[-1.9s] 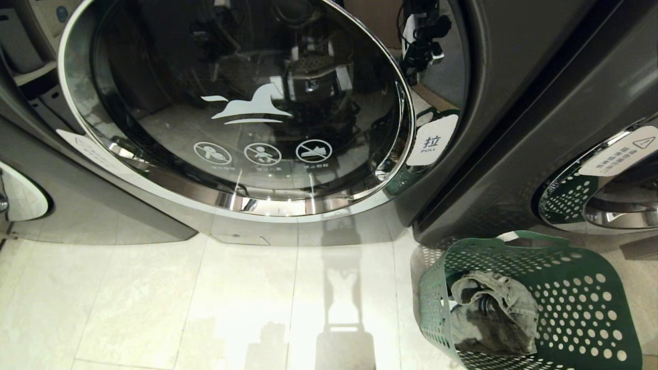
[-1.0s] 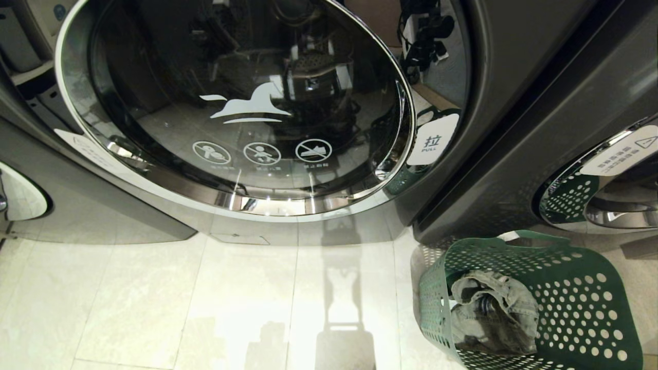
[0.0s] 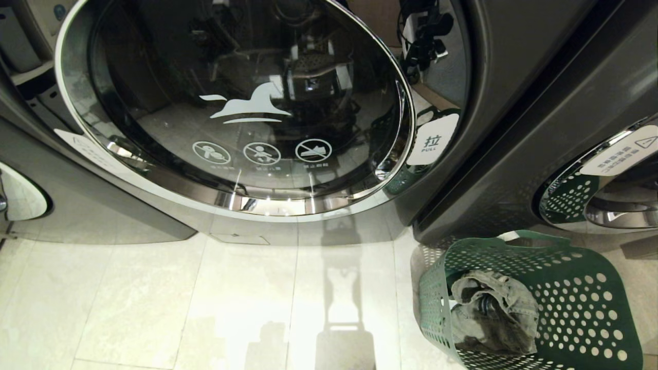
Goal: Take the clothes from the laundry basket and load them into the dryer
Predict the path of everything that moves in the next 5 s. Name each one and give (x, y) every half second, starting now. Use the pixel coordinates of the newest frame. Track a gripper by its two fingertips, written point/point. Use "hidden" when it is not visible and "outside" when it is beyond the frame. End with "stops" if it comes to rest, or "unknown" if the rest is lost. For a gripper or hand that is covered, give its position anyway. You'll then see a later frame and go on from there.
right gripper: outside outside outside outside (570, 352)/(581, 318) (527, 336)/(536, 300) (505, 329)/(512, 295) (496, 328)/(502, 296) (487, 327)/(492, 297) (481, 316)/(483, 307) (485, 313)/(486, 307)

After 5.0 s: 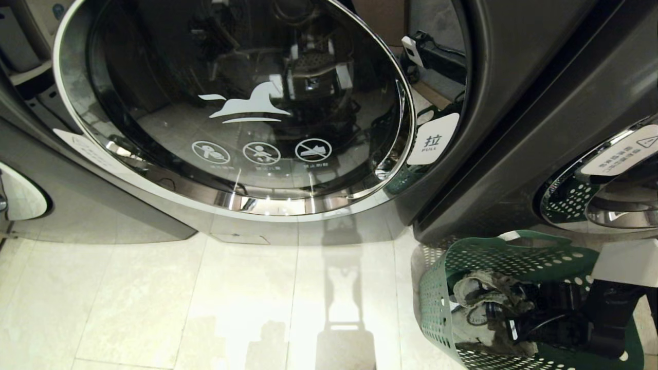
grey denim garment: (496, 312) (521, 299) (557, 300) (577, 325) (576, 339) (569, 341) (560, 348) (562, 347) (562, 347) (563, 349) (571, 352)
right gripper: (485, 313)/(486, 307) (537, 301)/(538, 294) (616, 308)/(617, 301) outside outside outside outside outside outside outside outside

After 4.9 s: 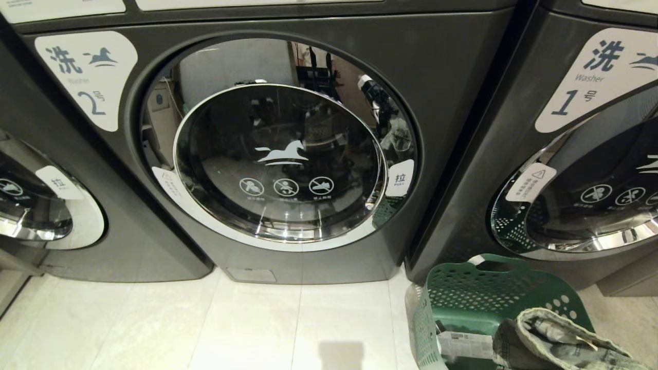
grey denim garment: (569, 351) (577, 353) (582, 354) (586, 358) (595, 361) (606, 364) (595, 363) (581, 362) (593, 364) (595, 364) (604, 365)

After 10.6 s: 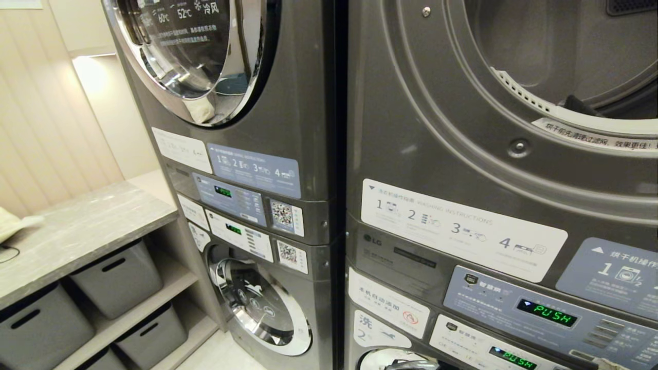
grey denim garment: (611, 367) hidden hidden hidden hidden hidden hidden hidden (628, 364) (627, 318) (590, 149)

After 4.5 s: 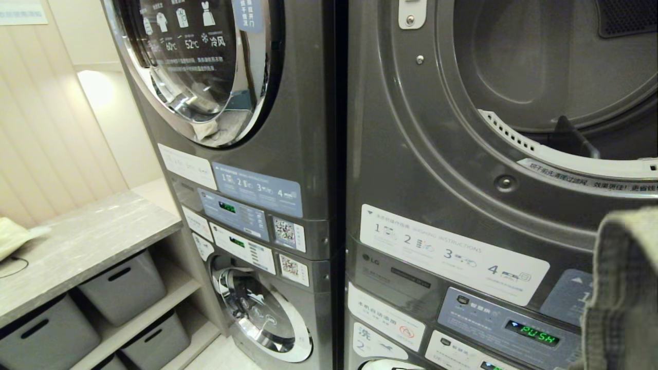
grey denim garment: (627, 313) (589, 147) (578, 114) (572, 88) (586, 94) (587, 103) (578, 118) (569, 127) (562, 128) stops
right gripper: outside outside outside outside outside (590, 5)/(596, 1) (582, 10)/(594, 2) (582, 29)/(594, 21) (586, 64)/(593, 57) (580, 111)/(584, 106) (543, 101)/(546, 96)

